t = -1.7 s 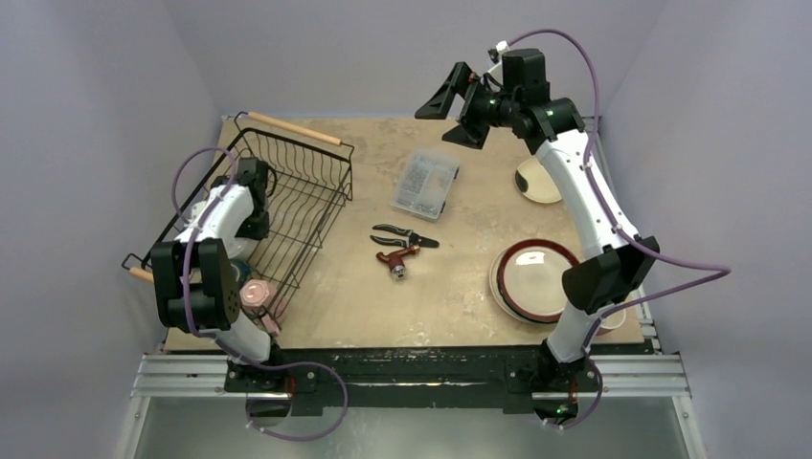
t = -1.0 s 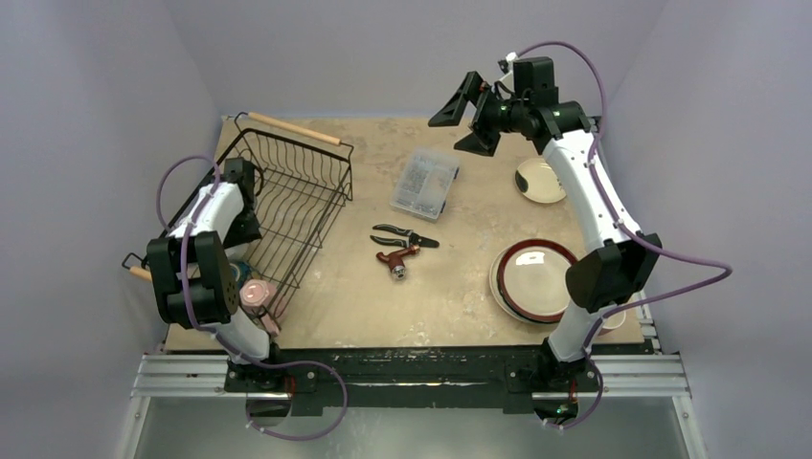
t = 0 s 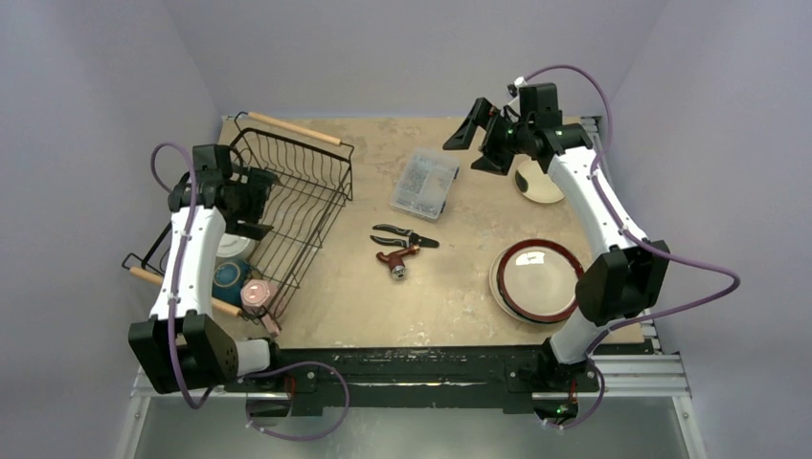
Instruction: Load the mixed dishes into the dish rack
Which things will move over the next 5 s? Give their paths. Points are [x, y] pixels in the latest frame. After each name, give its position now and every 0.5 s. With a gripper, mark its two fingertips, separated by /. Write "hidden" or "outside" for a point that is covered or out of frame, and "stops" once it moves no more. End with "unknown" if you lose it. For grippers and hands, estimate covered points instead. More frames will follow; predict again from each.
small cream plate: [540, 180] [540, 180] [540, 180] [540, 180] [540, 180] [536, 176] [529, 165] [503, 158] [449, 162] [443, 168] [440, 171]
left gripper: [273, 228]/[279, 179] [306, 219]/[305, 186] [338, 210]/[331, 193] [365, 205]/[352, 201] [360, 206]/[349, 203] [356, 208]/[344, 205] [363, 209]/[350, 205] [371, 220]/[370, 208] [386, 239]/[402, 211] [451, 177]/[405, 176] [459, 183]/[425, 179]
right gripper: [443, 147]/[471, 167] [480, 160]/[502, 179] [517, 172]/[534, 191] [548, 184]/[560, 201] [549, 188]/[558, 200] [550, 189]/[555, 194] [547, 180]/[551, 184] [525, 172]/[528, 176] [476, 170]/[479, 174] [471, 176]/[474, 180] [469, 182]/[473, 185]

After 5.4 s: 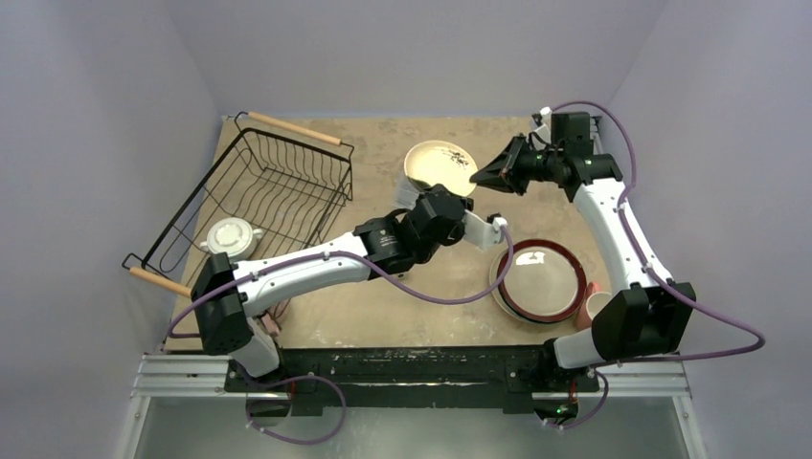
small cream plate: [440, 169] [418, 168] [356, 153] [294, 139] [256, 147] [243, 176] [237, 188] [234, 191] stops
left gripper: [444, 188]/[436, 185] [423, 184]/[416, 181] [361, 165]/[354, 161] [298, 145]/[291, 141] [260, 146]/[254, 142] [249, 167]/[242, 164] [243, 175]/[237, 173] [241, 178]/[234, 175] [241, 178]/[232, 176] stops
right gripper: [469, 179]/[472, 181] [465, 161]/[479, 175] [467, 151]/[485, 166] [469, 140]/[492, 157] [468, 136]/[493, 153] [464, 139]/[491, 153] [467, 139]/[493, 153] stops

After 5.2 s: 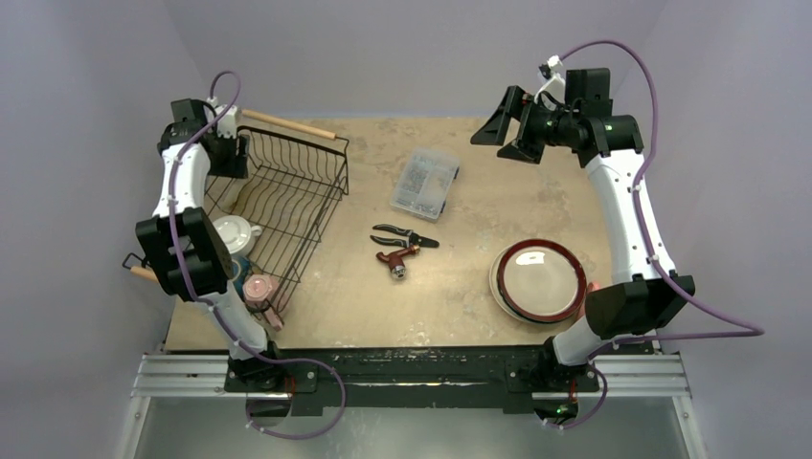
small cream plate: [233, 194] [232, 195] [230, 192] [224, 178] [261, 161] [289, 183] [312, 199] [318, 200] [318, 203] hidden hidden
left gripper: [246, 177]/[226, 176] [247, 179]/[230, 177] [239, 179]/[233, 177] [231, 167]/[224, 165] [267, 161]/[261, 156] [293, 180]/[287, 176] [315, 195]/[310, 191] [323, 194]/[313, 190] [327, 188]/[310, 186] [370, 215]/[353, 212] [379, 244]/[362, 236]
right gripper: [471, 141]/[496, 155] [469, 141]/[496, 155] [469, 141]/[495, 155] [468, 141]/[494, 155] [466, 144]/[491, 157] [464, 143]/[490, 157] [463, 142]/[488, 157] [463, 142]/[488, 157] [464, 143]/[490, 158] [494, 183]/[526, 200] [551, 214]/[580, 235]

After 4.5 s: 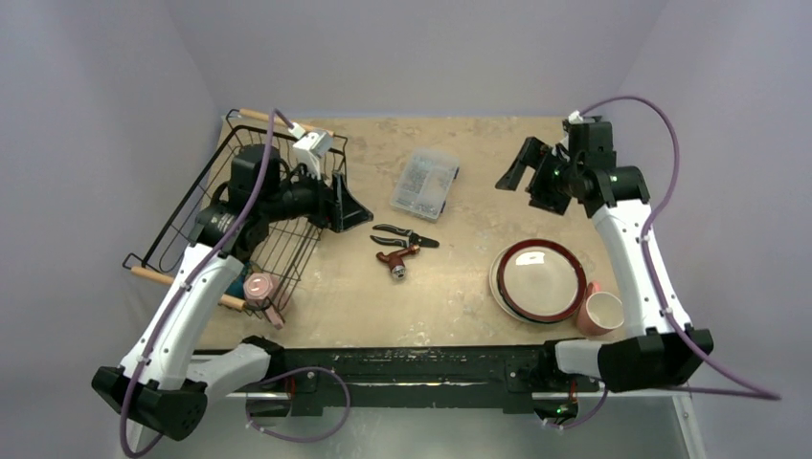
left gripper: [373, 217]/[357, 214] [379, 246]/[362, 238] [382, 254]/[365, 245] [383, 254]/[365, 244] [382, 254]/[364, 243] [382, 254]/[364, 243] [383, 255]/[365, 245] [378, 265]/[360, 256] [373, 275]/[354, 267] stops
right gripper: [496, 186]/[529, 203] [556, 216]/[584, 238] [578, 240]/[603, 269] [583, 258]/[606, 292] [586, 267]/[604, 298] [592, 277]/[603, 296] [588, 259]/[606, 292] [588, 252]/[605, 299] [588, 259]/[603, 305] [593, 284]/[602, 302] [598, 281]/[606, 294]

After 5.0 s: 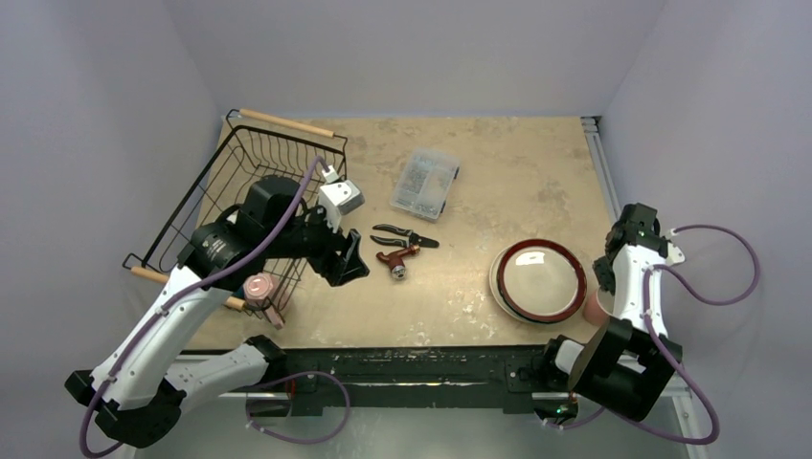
large salmon-pink mug: [606, 304] [629, 260] [558, 139] [487, 143] [427, 149] [425, 153] [423, 156] [426, 147] [425, 144] [419, 142] [400, 141]
left gripper: [369, 273]/[351, 265] [368, 273]/[350, 264] [365, 253]/[348, 249] [381, 191]/[373, 209] [399, 138]/[398, 176] [421, 131]/[418, 184] [426, 130]/[419, 185] [424, 122]/[422, 176] [423, 118]/[422, 173] [422, 117]/[417, 172] [405, 118]/[395, 169]
right gripper: [599, 280]/[606, 293] [619, 237]/[627, 249] [553, 127]/[562, 137] [492, 137]/[499, 144] [441, 149]/[446, 153] [439, 160]/[444, 164] [437, 169]/[442, 171] [439, 161]/[444, 164] [438, 157]/[443, 160] [432, 157]/[444, 153] [428, 159]/[442, 151]

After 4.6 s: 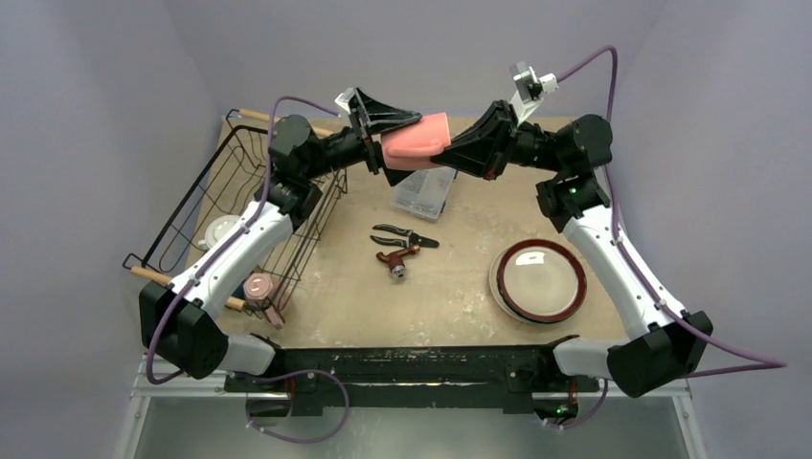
large salmon-pink mug: [416, 142] [394, 141] [371, 140] [344, 148] [295, 194] [265, 230] [274, 246] [275, 257] stops
left gripper: [421, 117]/[415, 171] [399, 118]/[387, 168] [377, 119]/[360, 164] [352, 130]/[329, 167] [309, 181]/[280, 198] [285, 220]/[250, 222] [295, 237]/[259, 236] [296, 249]/[260, 247] [298, 251]/[257, 248] stops
right gripper: [430, 157]/[444, 151] [428, 160]/[442, 150] [426, 164]/[440, 150] [424, 167]/[439, 152] [426, 172]/[443, 163] [428, 176]/[447, 172] stops

